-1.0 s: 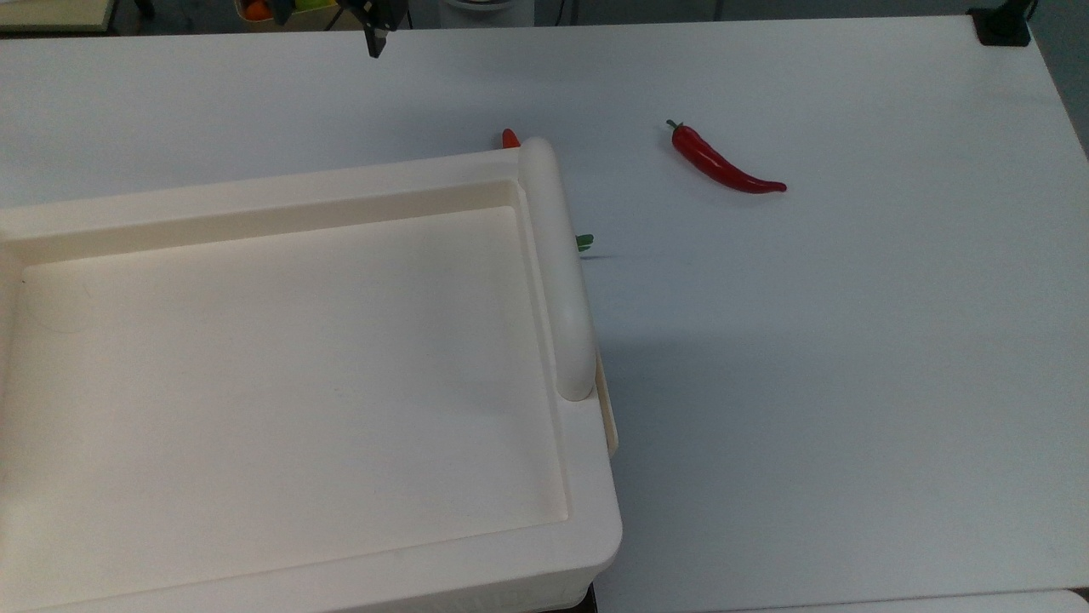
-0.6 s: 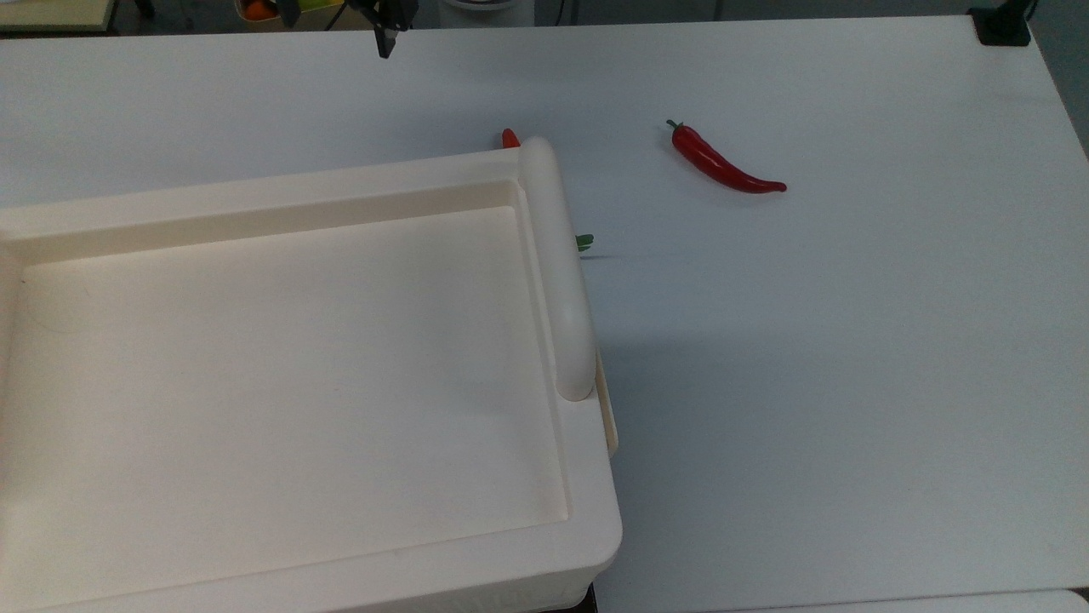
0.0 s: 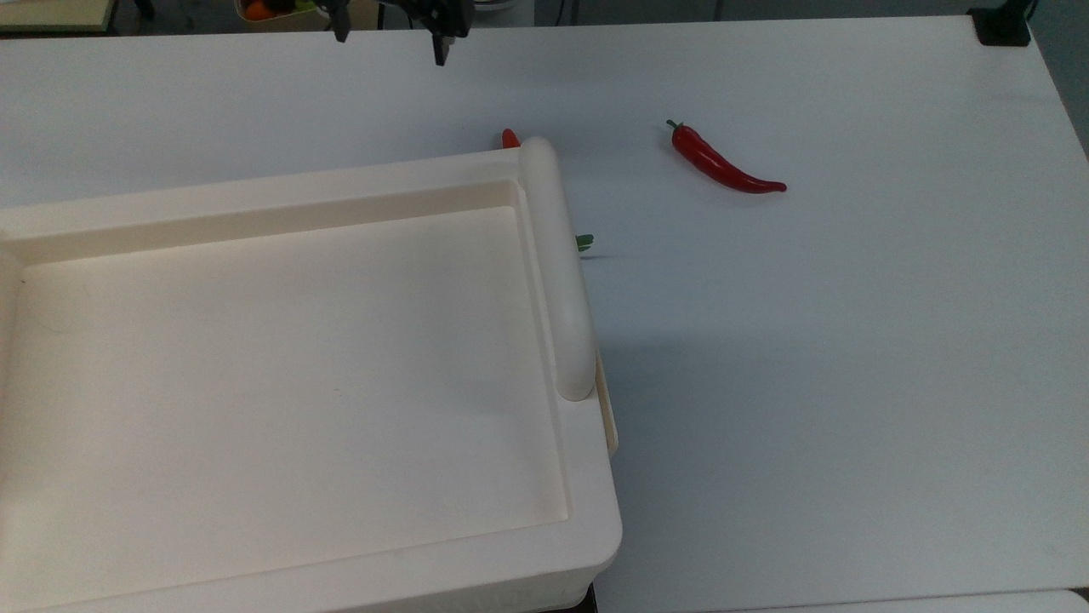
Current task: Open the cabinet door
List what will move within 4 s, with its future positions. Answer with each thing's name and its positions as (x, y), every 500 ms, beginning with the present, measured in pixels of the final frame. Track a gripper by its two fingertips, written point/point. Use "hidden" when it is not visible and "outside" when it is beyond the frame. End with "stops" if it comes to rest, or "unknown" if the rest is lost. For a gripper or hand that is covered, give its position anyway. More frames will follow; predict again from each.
cream plastic cabinet door: hidden hidden hidden hidden hidden (310, 201) (273, 168) (238, 145) (211, 136)
gripper: (351, 42)/(440, 61) (391, 108)/(486, 115) (382, 213)/(488, 218) (442, 240)/(497, 240) (461, 242)/(478, 242) (435, 166)/(451, 165) (335, 50)/(400, 53) outside outside/(416, 10)

